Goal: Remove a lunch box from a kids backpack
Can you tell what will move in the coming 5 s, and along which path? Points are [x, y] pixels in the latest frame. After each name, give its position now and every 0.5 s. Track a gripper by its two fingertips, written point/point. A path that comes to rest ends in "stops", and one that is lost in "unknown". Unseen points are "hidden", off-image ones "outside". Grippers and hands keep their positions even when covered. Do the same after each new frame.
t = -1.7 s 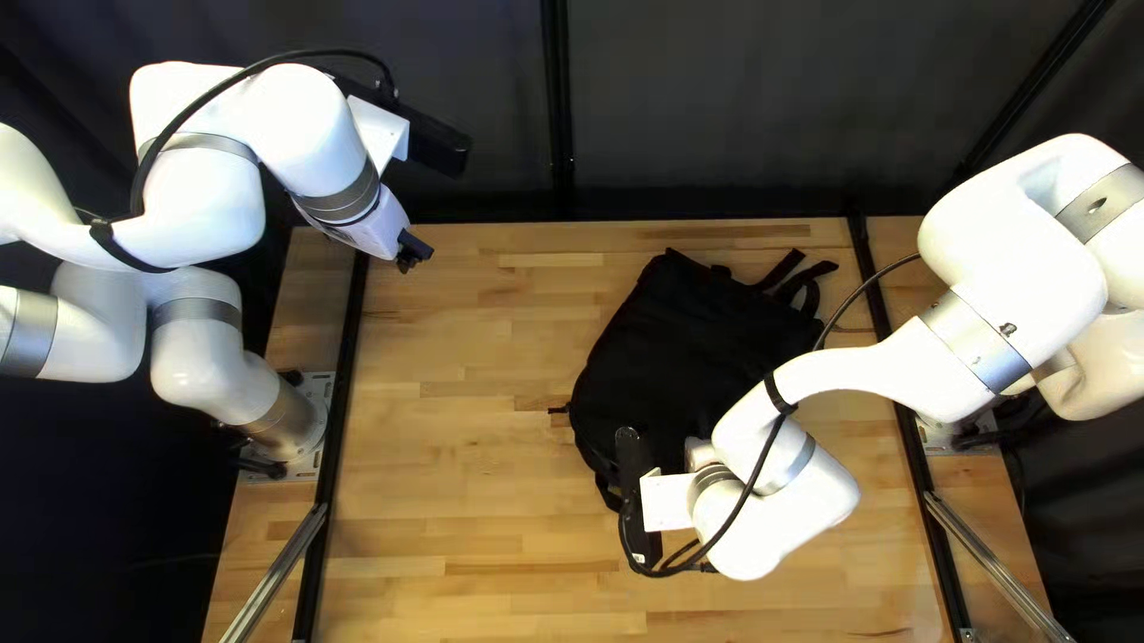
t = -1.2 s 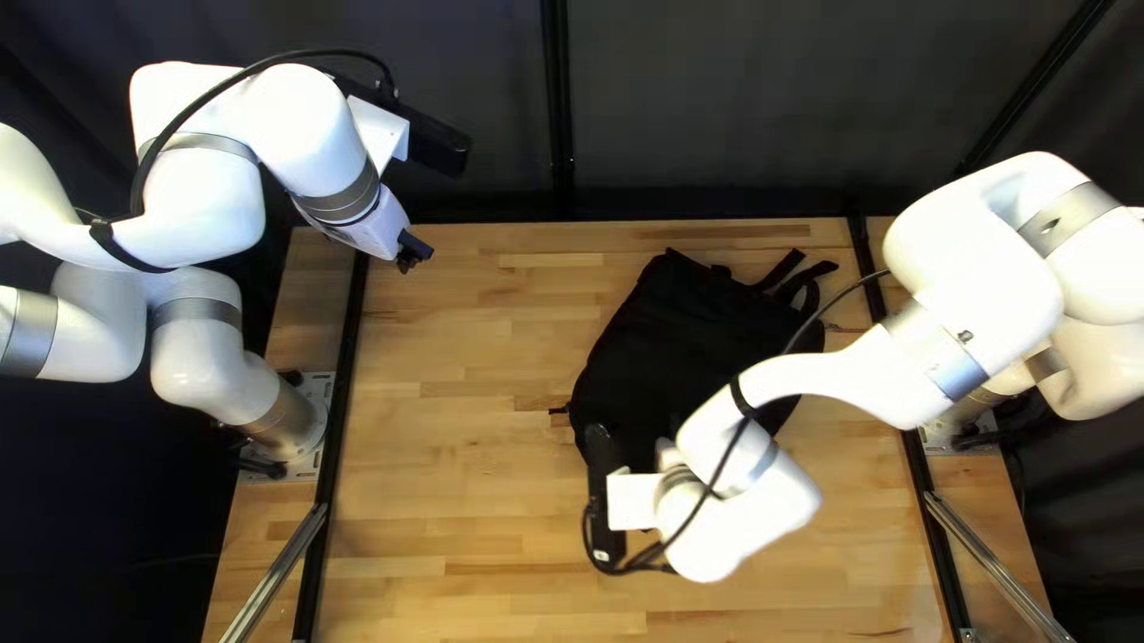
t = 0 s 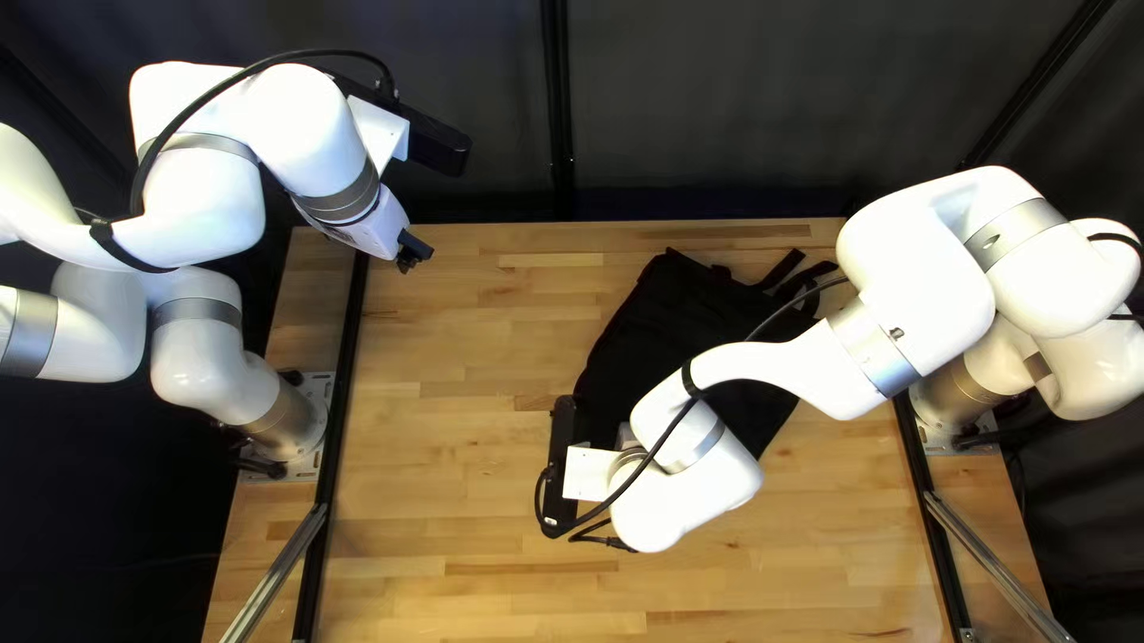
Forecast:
black backpack: [695, 373] [695, 373] [696, 373] [699, 373] [702, 371] [710, 357] stops
teal lunch box: hidden hidden hidden hidden [682, 378] [688, 359] stops
robot's left gripper: [337, 228]/[405, 259] [337, 228]/[405, 259] [337, 228]/[405, 259] [337, 228]/[405, 259] [337, 228]/[405, 259] [333, 220]/[403, 252] [343, 271]/[399, 326] [349, 290]/[395, 348] [420, 366]/[439, 430] [474, 411]/[476, 475] [525, 424]/[524, 486]
robot's right gripper: [625, 479]/[631, 419] [631, 449]/[631, 443] [627, 436]/[627, 436] [629, 394]/[629, 394] [649, 337]/[649, 337] [657, 312]/[657, 312] [660, 304]/[660, 304] [664, 303]/[664, 303] [663, 297]/[663, 297] [658, 290]/[658, 290] [653, 286]/[653, 286]

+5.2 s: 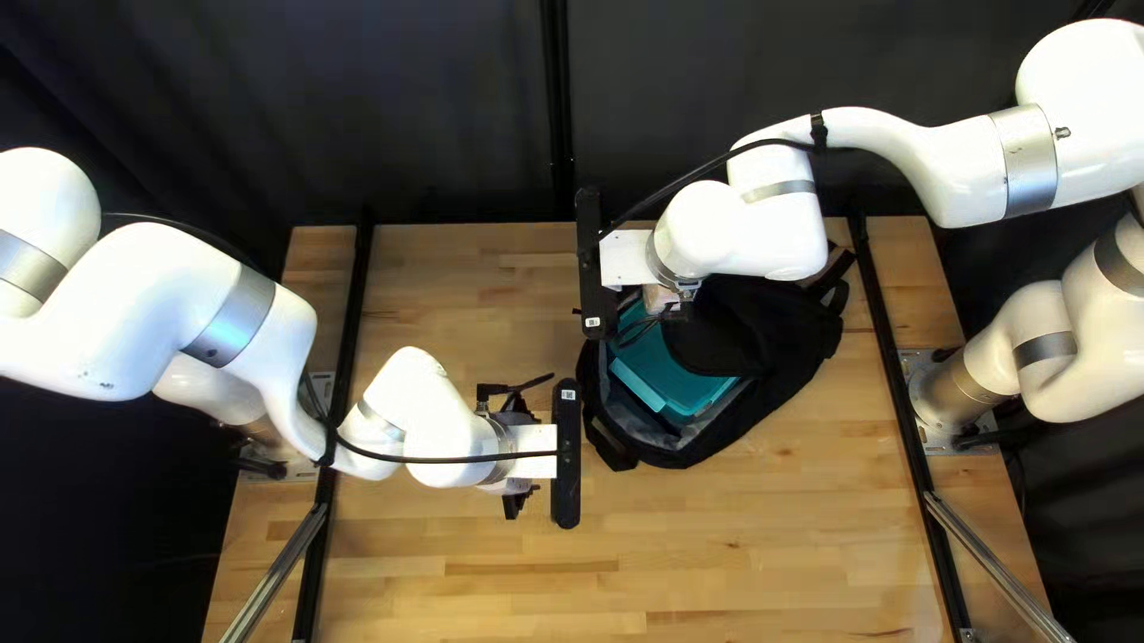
robot's left gripper: [527, 424]/[526, 485] [567, 441]/[563, 505] [595, 431]/[589, 493] [614, 399]/[609, 460] [617, 405]/[610, 466] [611, 422]/[606, 480] [597, 429]/[593, 486] [602, 406]/[595, 466] [613, 401]/[606, 460] [608, 405]/[600, 465] [598, 399]/[587, 453]

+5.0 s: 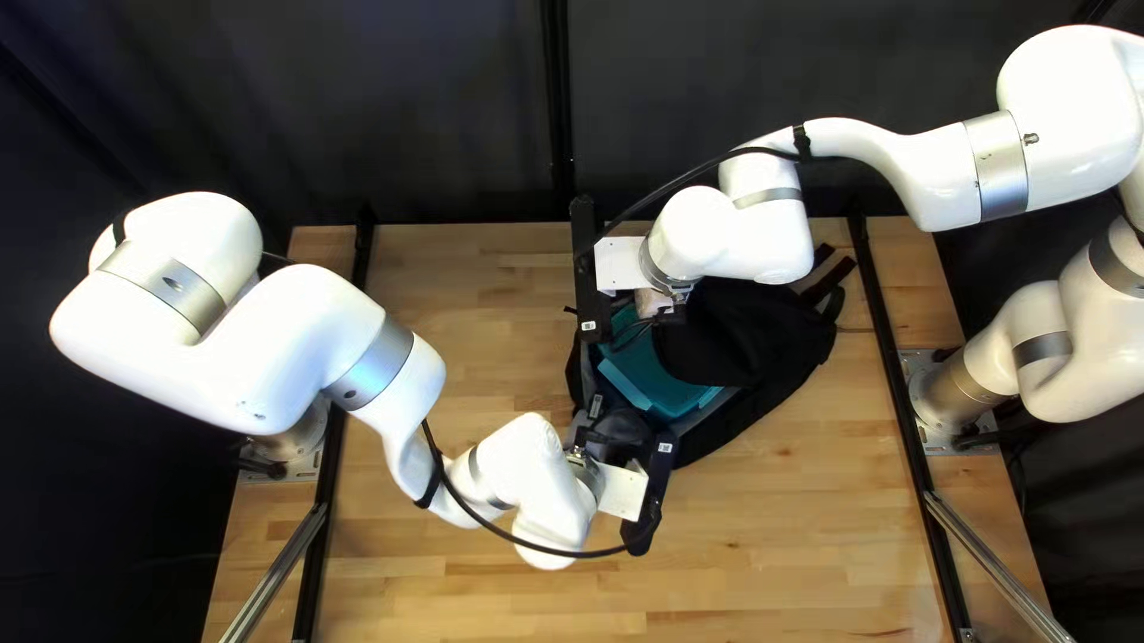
teal lunch box: [676, 357] [676, 357] [675, 357] [674, 357] [667, 357] [659, 361] [654, 365] [647, 371] [632, 383] [611, 399] [591, 412]
robot's left gripper: [600, 398]/[588, 451] [620, 386]/[606, 437] [627, 367]/[615, 416] [626, 384]/[626, 384] [618, 389]/[618, 389] [617, 390]/[617, 390] [616, 390]/[616, 390] [615, 392]/[615, 392] [593, 410]/[593, 410] [566, 430]/[566, 430] [537, 436]/[537, 436]

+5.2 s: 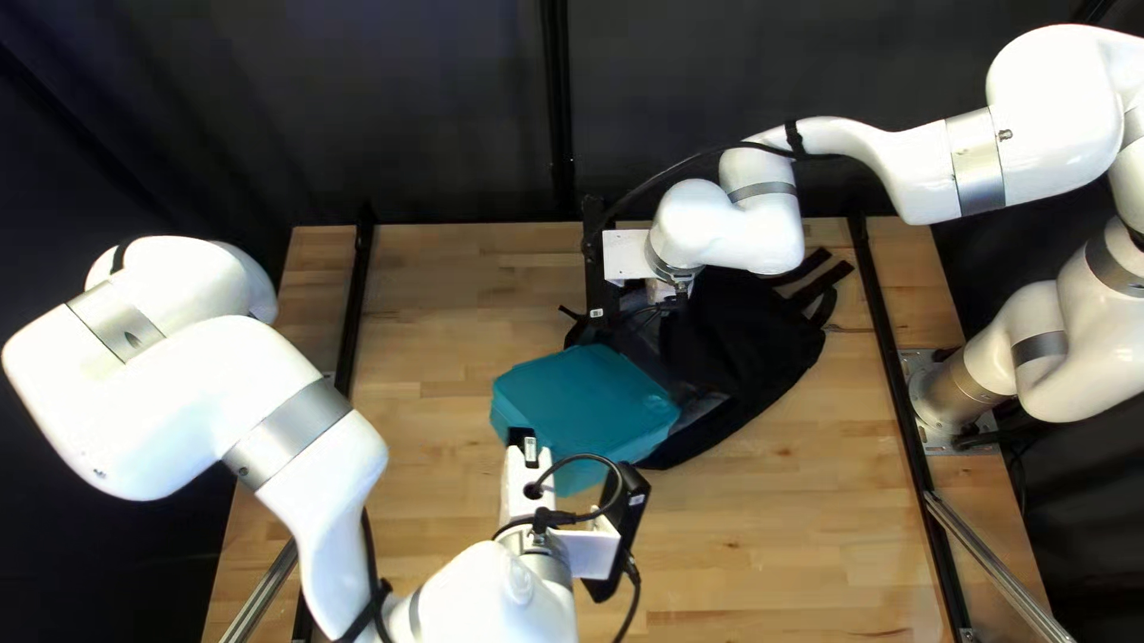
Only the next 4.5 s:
black backpack: [693, 357] [695, 356] [698, 355] [701, 355] [712, 352] stops
teal lunch box: [584, 414] [566, 413] [551, 421] [538, 433] [531, 438] [530, 453] [534, 470] stops
robot's left gripper: [521, 434]/[521, 434] [480, 420]/[480, 420] [454, 432]/[454, 432] [443, 463]/[443, 463] [439, 473]/[439, 473] [445, 488]/[445, 497] [433, 472]/[430, 529] [395, 396]/[403, 468] [377, 326]/[399, 398] [375, 322]/[398, 394]
robot's right gripper: [655, 289]/[655, 289] [662, 293]/[662, 293] [668, 293]/[668, 293] [672, 290]/[672, 290] [687, 283]/[687, 283] [694, 279]/[694, 279] [692, 281]/[692, 281] [696, 273]/[696, 273] [693, 291]/[693, 282] [707, 317]/[700, 256]

